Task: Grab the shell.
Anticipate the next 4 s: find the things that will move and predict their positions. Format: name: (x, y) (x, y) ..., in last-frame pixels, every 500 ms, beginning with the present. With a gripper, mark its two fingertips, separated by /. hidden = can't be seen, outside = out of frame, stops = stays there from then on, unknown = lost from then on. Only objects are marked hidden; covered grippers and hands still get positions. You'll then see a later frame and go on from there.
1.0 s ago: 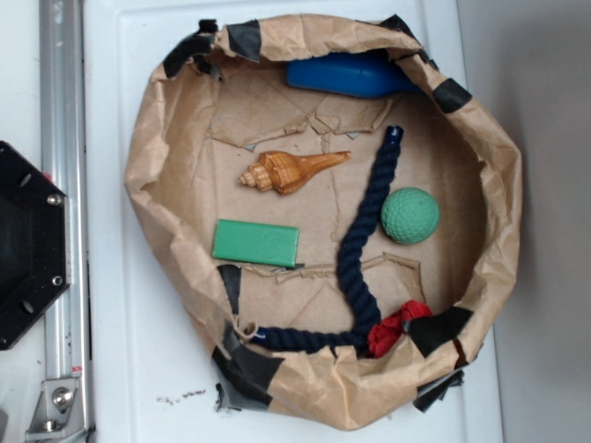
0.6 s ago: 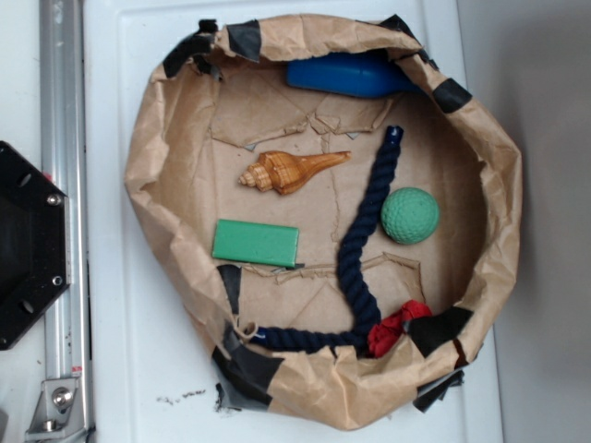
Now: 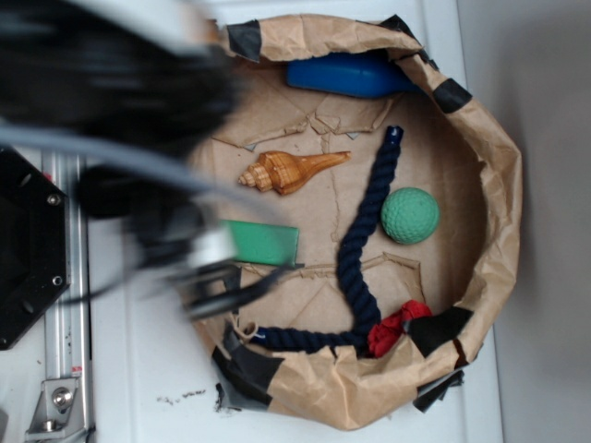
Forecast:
orange spiral shell: (290, 171) (290, 171) hidden (284, 170) (279, 170) (279, 172) (278, 173) (276, 174) (278, 183)
black robot gripper: (166, 258)/(180, 148) (374, 273)/(391, 164) (322, 251)/(335, 145) (303, 225)/(314, 120) (312, 221)/(319, 122) (312, 217)/(319, 132) (309, 204)/(315, 144) (307, 192)/(311, 156) (321, 191)/(324, 164)

